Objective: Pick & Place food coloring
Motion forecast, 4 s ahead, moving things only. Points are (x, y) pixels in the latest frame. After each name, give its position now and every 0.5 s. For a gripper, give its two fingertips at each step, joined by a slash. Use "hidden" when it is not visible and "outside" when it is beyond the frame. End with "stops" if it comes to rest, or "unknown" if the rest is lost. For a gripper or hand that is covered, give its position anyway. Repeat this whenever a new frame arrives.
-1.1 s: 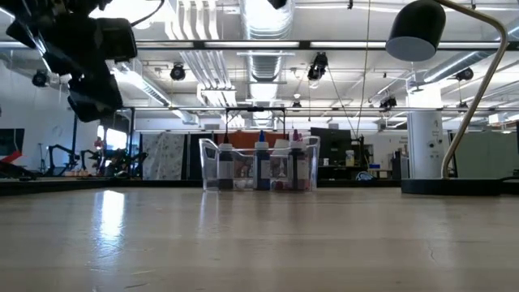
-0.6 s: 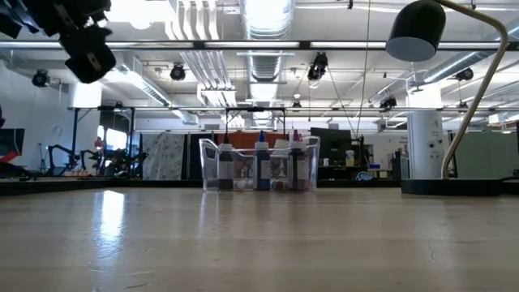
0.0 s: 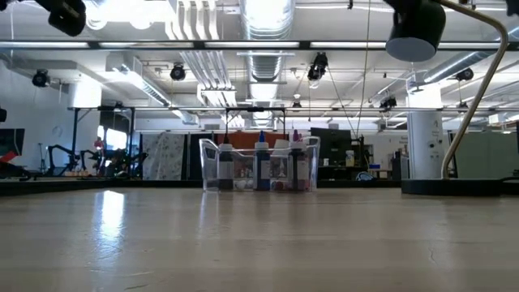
robot's left gripper: outside outside (82, 14)/outside (94, 97)/(78, 77) (115, 62)/(98, 41) (115, 62)/(99, 41) (115, 68)/(99, 48) stops
robot's right gripper: outside outside/(399, 2) (414, 32)/(402, 53) (420, 55)/(408, 74) (414, 60)/(404, 77) stops

